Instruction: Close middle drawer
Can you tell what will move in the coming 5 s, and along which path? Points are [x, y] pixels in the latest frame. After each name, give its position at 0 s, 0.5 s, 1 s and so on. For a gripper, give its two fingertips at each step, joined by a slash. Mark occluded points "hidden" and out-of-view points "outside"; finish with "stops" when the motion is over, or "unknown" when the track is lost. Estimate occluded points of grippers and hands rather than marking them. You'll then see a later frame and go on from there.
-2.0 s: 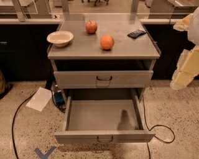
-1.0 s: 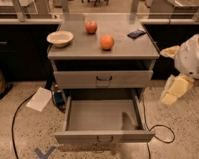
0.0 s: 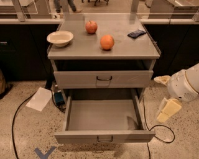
grey drawer with metal handle: [104, 117] [104, 117] [104, 117] [104, 117] [104, 117] [104, 117] [104, 117] [104, 117] [104, 117] [103, 115] [103, 111]
robot gripper: [155, 79]/[160, 121] [146, 87]/[151, 130] [135, 100]/[141, 142] [133, 114]/[140, 154] [130, 122]/[138, 158] [127, 128]/[135, 158] [125, 135]/[133, 158] [125, 138]/[133, 158] [125, 139]/[133, 158] [121, 131]/[127, 158] [121, 125]/[126, 154]

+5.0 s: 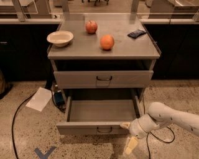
grey drawer with metal handle: [103, 111] [103, 111] [103, 111] [103, 108] [103, 103] [103, 102] [103, 102] [103, 100] [103, 97] stops
robot gripper: [121, 125]/[126, 154] [120, 126]/[125, 154] [118, 126]/[123, 153] [119, 122]/[124, 146] [120, 116]/[124, 142] [120, 112]/[123, 138] [120, 111]/[123, 136] [119, 111]/[121, 135] [121, 106]/[122, 129] [119, 107]/[120, 130] [118, 105]/[119, 128]

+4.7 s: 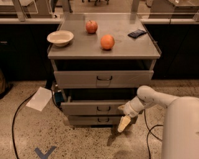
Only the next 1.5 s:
robot gripper: [118, 108]/[120, 131] [118, 104]/[119, 126] [118, 103]/[119, 125] [117, 103]/[118, 123]

